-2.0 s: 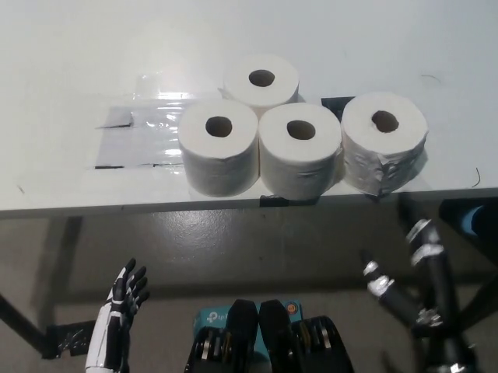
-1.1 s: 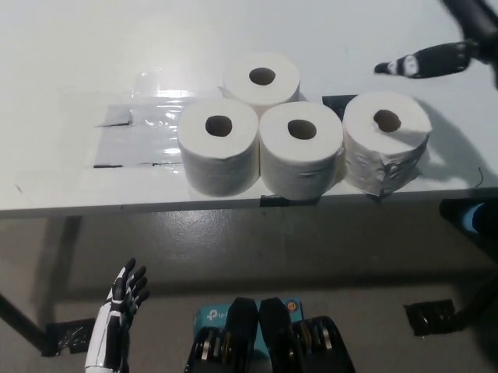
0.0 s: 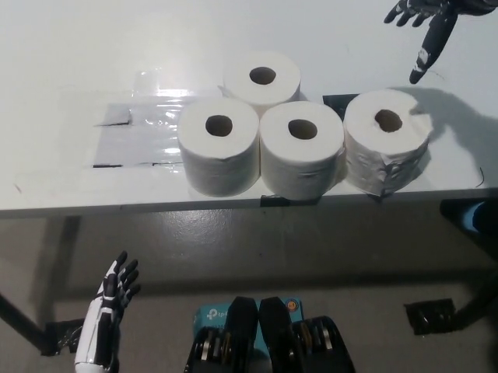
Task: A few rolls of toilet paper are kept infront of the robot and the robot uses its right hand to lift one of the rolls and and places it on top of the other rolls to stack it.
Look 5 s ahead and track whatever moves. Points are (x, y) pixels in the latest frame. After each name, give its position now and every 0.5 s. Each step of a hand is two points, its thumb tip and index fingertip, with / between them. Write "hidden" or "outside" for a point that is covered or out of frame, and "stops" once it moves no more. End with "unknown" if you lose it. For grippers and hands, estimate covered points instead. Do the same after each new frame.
right robot hand: (412, 81)/(386, 21) (402, 97)/(374, 40) (385, 125)/(357, 72) (386, 121)/(358, 68) (390, 113)/(362, 62) (388, 112)/(363, 55) (391, 114)/(368, 57) (396, 116)/(372, 61) (391, 126)/(370, 74) (387, 128)/(369, 84) (387, 123)/(369, 73)

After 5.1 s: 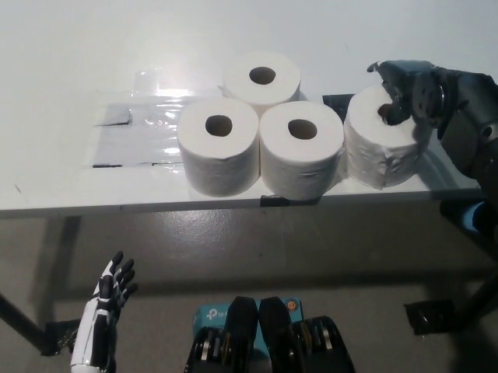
wrinkled white toilet paper roll: (388, 135) (391, 124) (409, 111) (386, 99) (390, 85) (391, 17) (358, 0) (320, 28) (299, 65) (291, 76) (290, 76)
left robot hand: (107, 277)/(120, 253) (106, 276)/(119, 253) (99, 262)/(113, 238) (97, 265)/(112, 241) (95, 273)/(110, 250) (94, 276)/(108, 253) stops
right robot hand: (387, 122)/(369, 70) (392, 114)/(384, 70) (416, 99)/(398, 56) (397, 96)/(393, 48) (400, 85)/(401, 43) (406, 22)/(407, 7) (380, 0)/(375, 0) (340, 32)/(332, 0) (315, 70)/(302, 15) (304, 78)/(289, 24) (299, 73)/(281, 23)

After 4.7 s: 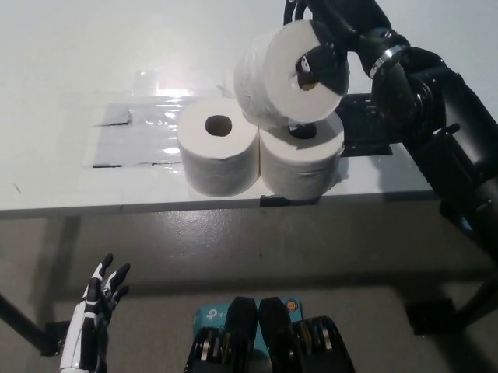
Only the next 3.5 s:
wrinkled white toilet paper roll: (290, 75) (289, 76) (265, 84) (263, 84) stops
left robot hand: (95, 280)/(110, 256) (95, 277)/(111, 253) (95, 276)/(111, 252) (96, 273)/(112, 250) (97, 266)/(113, 243) (101, 256)/(115, 234) (101, 267)/(116, 247) (100, 277)/(116, 259)
right robot hand: (302, 77)/(286, 23) (297, 70)/(278, 23) (274, 61)/(281, 7) (272, 58)/(277, 1) outside (411, 51)/(496, 0) (388, 191)/(468, 119) (371, 296)/(446, 208)

